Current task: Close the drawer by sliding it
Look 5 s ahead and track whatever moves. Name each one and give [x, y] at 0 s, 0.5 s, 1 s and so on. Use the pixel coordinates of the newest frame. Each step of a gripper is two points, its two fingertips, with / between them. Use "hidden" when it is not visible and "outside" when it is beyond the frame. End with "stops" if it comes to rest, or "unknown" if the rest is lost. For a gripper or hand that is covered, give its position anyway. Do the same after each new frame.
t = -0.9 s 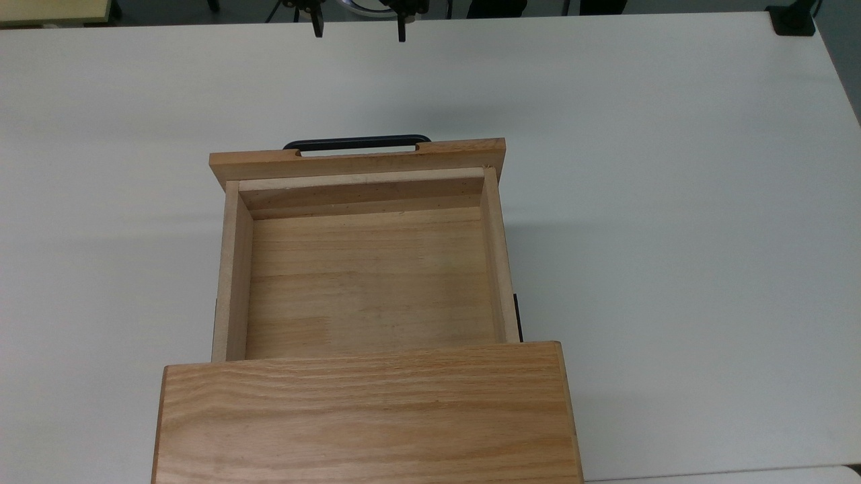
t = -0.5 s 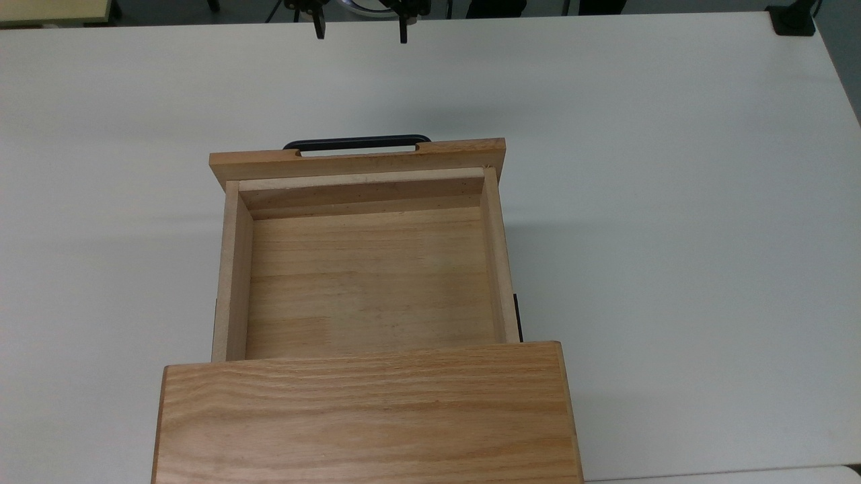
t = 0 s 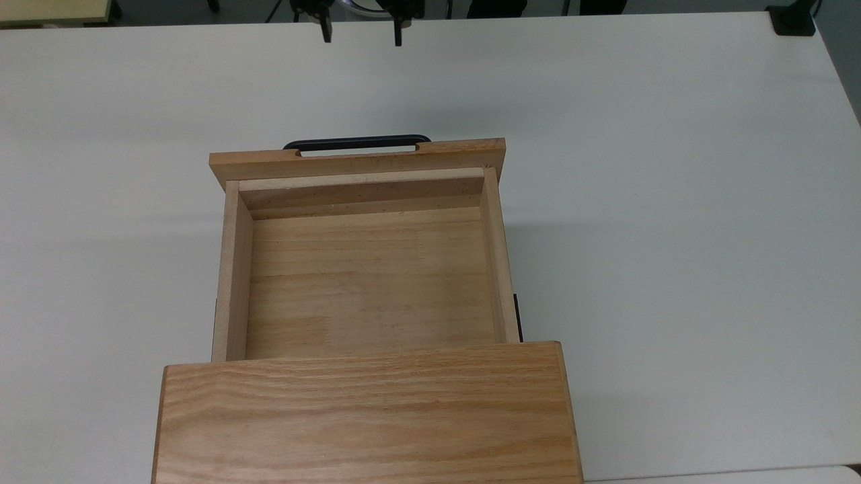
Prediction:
wooden drawer with black handle: [365, 259] [365, 259] [365, 259] [365, 259] [365, 295] [367, 384] [368, 437] [369, 444] [369, 445] [369, 446] [369, 458]
gripper: [333, 39]/[396, 42] [364, 49]/[369, 49] [369, 89]/[371, 88] [372, 148]/[375, 148] [371, 200]/[372, 200] [368, 292]/[369, 292] [370, 344]/[372, 344] [368, 341]/[369, 341] [372, 284]/[373, 284] [374, 325]/[375, 325] [375, 359]/[376, 359]

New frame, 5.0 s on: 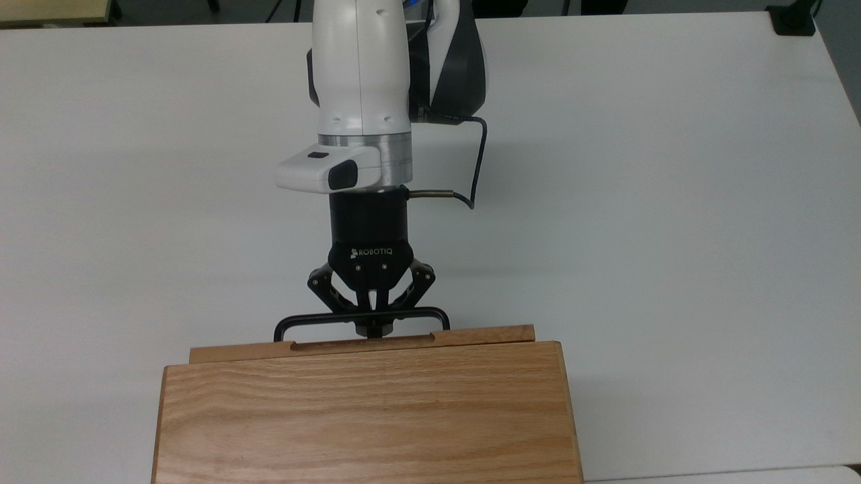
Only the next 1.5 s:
wooden drawer with black handle: [369, 457] [370, 471] stops
gripper: [375, 357]/[376, 357] [375, 374]/[376, 373] [373, 328]/[374, 328] [372, 196]/[373, 196]

